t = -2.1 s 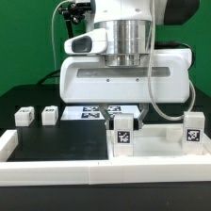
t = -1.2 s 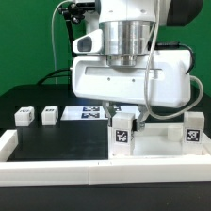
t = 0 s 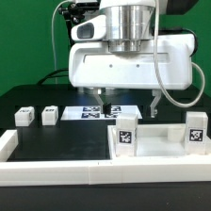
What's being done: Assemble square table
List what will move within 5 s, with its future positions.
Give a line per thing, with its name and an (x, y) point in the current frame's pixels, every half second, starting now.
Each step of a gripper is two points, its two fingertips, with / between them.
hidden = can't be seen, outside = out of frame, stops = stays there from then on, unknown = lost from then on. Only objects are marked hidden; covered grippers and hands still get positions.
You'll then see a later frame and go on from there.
white square tabletop: (156, 145) (156, 145) (156, 145) (156, 145) (156, 145) (156, 145) (156, 145) (156, 145) (155, 145) (149, 145) (149, 145)
white table leg: (127, 136) (127, 136) (127, 136) (127, 136) (127, 136) (127, 136) (127, 136) (127, 136) (125, 136) (118, 136) (119, 136)
white table leg: (196, 134) (196, 134) (196, 134) (196, 134) (196, 134) (196, 134) (196, 134) (196, 134) (194, 134) (188, 134) (188, 134)
gripper: (109, 114)/(147, 116) (105, 118)/(143, 118) (101, 122)/(139, 122) (94, 131)/(130, 132) (91, 136)/(126, 136) (88, 136)/(123, 136) (78, 139)/(113, 136) (85, 144)/(119, 141) (93, 143)/(113, 142) (101, 143)/(104, 142) (101, 143)/(104, 142)

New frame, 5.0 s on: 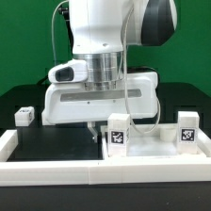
white square tabletop: (149, 145) (145, 143) (137, 139) (127, 135) (117, 133) (106, 131) (100, 130) (110, 131) (109, 132) (107, 132) (101, 132)
white table leg: (119, 136) (121, 135) (129, 132) (132, 129) (131, 125) (130, 121) (129, 118) (140, 118) (138, 119) hidden hidden
white table leg: (188, 134) (186, 129) (178, 121) (168, 115) (153, 111) (138, 106) (124, 104) (132, 104) (131, 105) hidden hidden
gripper: (101, 143)/(104, 142) (98, 143)/(101, 142) (94, 143)/(97, 142) (91, 143)/(94, 142) (89, 143)/(91, 142) (89, 143)/(89, 142) (90, 143)/(90, 142) (102, 144)/(102, 142) (101, 144)/(101, 143) (118, 144)/(116, 143) (116, 145)/(114, 143)

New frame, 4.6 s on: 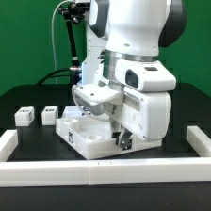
white square tabletop: (106, 133) (100, 132) (96, 132) (99, 130) (102, 130) (102, 130) (102, 130) (102, 129) (100, 129) (95, 132) (88, 138)
white table leg: hidden hidden (135, 113) (139, 112) (141, 112) (141, 113) (141, 113) (140, 114) (139, 114) (135, 115) (130, 116)
white table leg: hidden hidden (91, 103) (93, 98) (93, 97) (92, 97) (92, 96) (91, 95) (91, 94) (85, 99) (78, 106)
gripper: (120, 144)/(118, 143) (121, 144)/(118, 143) (130, 143)/(127, 142) (139, 140)/(136, 138) (141, 141)/(138, 139) (145, 142)/(142, 141) (145, 142)/(142, 141) (141, 142)/(138, 141) (140, 141)/(137, 140) (132, 145)/(129, 143) (130, 145)/(127, 144)

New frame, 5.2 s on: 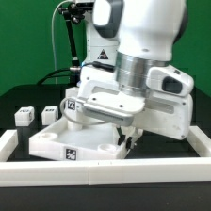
white square tabletop: (86, 140) (82, 144) (87, 144) (103, 145) (107, 145) (133, 141) (135, 143) (141, 139) (146, 137) (145, 143) (145, 145)
white table leg: (128, 116) (124, 117) (127, 117) (135, 117) (137, 117) (155, 114) (157, 116) (163, 114) (168, 112) (165, 116) (164, 116)
white table leg: (75, 109) (68, 114) (71, 116) (81, 116) (83, 116) (100, 112) (102, 115) (109, 109) (113, 106) (110, 116) (109, 118)
gripper: (127, 147)/(124, 146) (116, 148)/(113, 148) (132, 147)/(128, 147) (144, 147)/(141, 146) (153, 147)/(150, 146) (175, 142)/(172, 142) (177, 143)/(174, 143) (188, 143)/(185, 143) (189, 142)/(185, 141) (186, 145)/(162, 139) (187, 145)/(154, 136)

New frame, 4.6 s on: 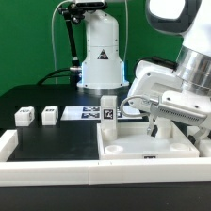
gripper: (185, 145)/(159, 138) (188, 141)/(154, 132) (174, 110)/(139, 100) (170, 107)/(135, 96) (152, 108)/(124, 97) (141, 109)/(125, 97) (135, 108)/(130, 97) (104, 91)/(124, 86) (92, 92)/(120, 90) (82, 88)/(116, 88) (56, 94)/(89, 93)

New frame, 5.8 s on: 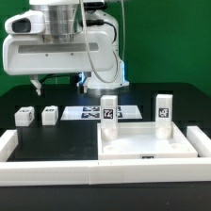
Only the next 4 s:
gripper: (45, 95)/(78, 93) (36, 101)/(66, 99) (33, 104)/(62, 102) (36, 105)/(64, 102) (42, 106)/(69, 103) (36, 109)/(63, 105) (37, 110)/(64, 105) (32, 113)/(60, 111) (34, 114)/(61, 111)

